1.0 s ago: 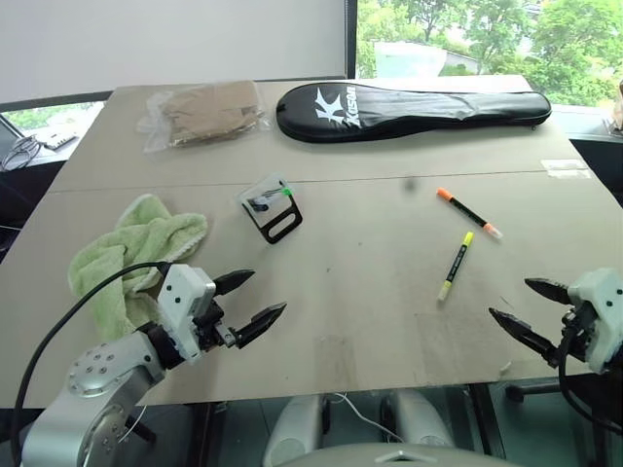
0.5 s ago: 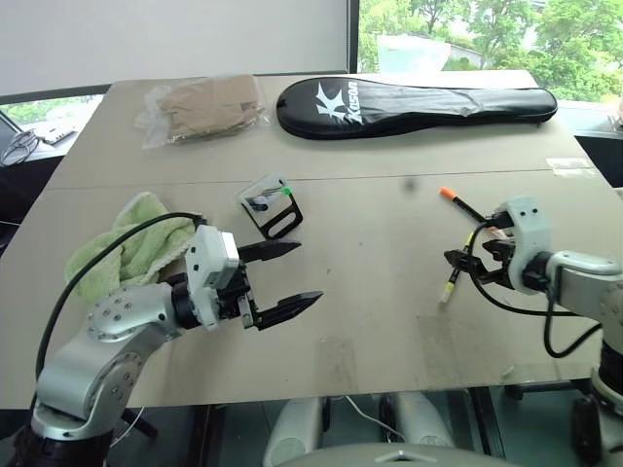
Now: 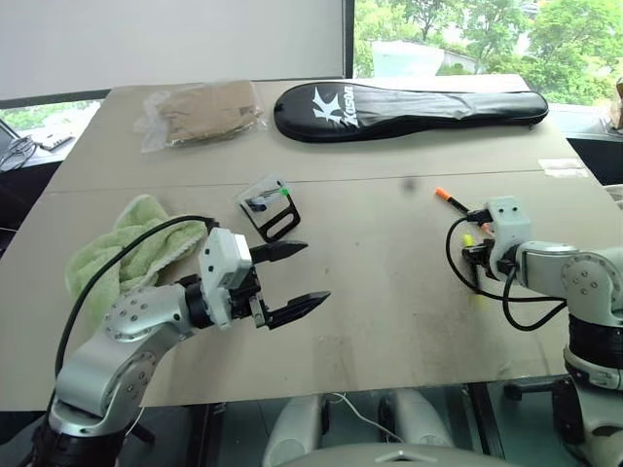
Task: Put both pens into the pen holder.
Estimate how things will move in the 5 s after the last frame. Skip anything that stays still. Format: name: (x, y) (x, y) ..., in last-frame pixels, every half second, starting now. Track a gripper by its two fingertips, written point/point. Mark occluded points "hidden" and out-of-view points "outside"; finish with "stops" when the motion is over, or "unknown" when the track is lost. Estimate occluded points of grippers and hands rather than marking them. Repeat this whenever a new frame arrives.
yellow and black pen: (472, 270) (479, 280) (357, 180) (268, 157) (282, 176) (280, 166) (266, 164) (259, 176) (265, 182) (262, 192) (262, 192)
left gripper: (309, 245)/(331, 293) (304, 249)/(327, 297) (245, 233)/(284, 261) (223, 203)/(262, 223) (268, 177)/(288, 194) (282, 164)/(289, 171) (269, 158)/(277, 165) (261, 161)/(269, 168) (270, 170)/(274, 177) (249, 156)/(289, 200) (307, 220)/(324, 273)
right gripper: (462, 253)/(478, 247) (454, 266)/(464, 260) (344, 162)/(352, 156) (247, 132)/(257, 126) (258, 156)/(267, 146) (285, 162)/(297, 139) (339, 200)/(357, 156) (392, 248)/(409, 199) (393, 247)/(413, 200) (401, 234)/(425, 193) (439, 213)/(469, 199)

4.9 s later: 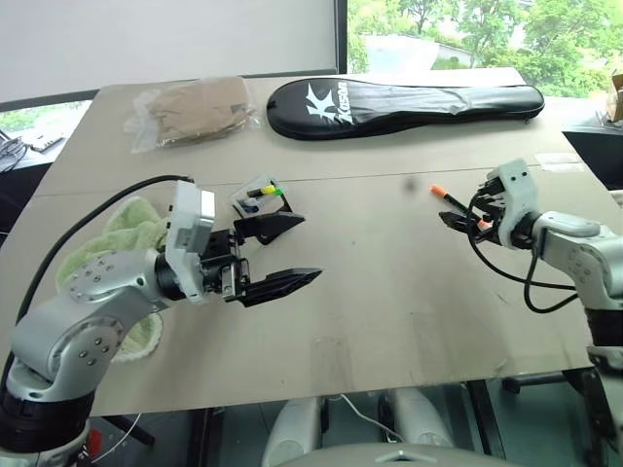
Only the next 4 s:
yellow and black pen: (262, 192) (262, 192) (262, 192) hidden hidden hidden (269, 190) (258, 195) (249, 199)
orange and black pen: (464, 211) (460, 208) (443, 211) (391, 229) (358, 214) (307, 176) (266, 187) (248, 195) (238, 202)
left gripper: (306, 219)/(322, 270) (311, 227)/(329, 281) (311, 217)/(339, 249) (349, 203)/(364, 212) (343, 181)/(353, 185) (305, 148)/(312, 154) (274, 165)/(282, 174) (260, 158)/(284, 184) (275, 163)/(307, 201)
right gripper: (439, 214)/(471, 199) (439, 208)/(462, 197) (433, 211)/(444, 205) (381, 230)/(389, 221) (368, 238)/(381, 214) (388, 247)/(406, 206) (399, 254)/(415, 210) (398, 247)/(416, 201) (399, 244)/(420, 200)

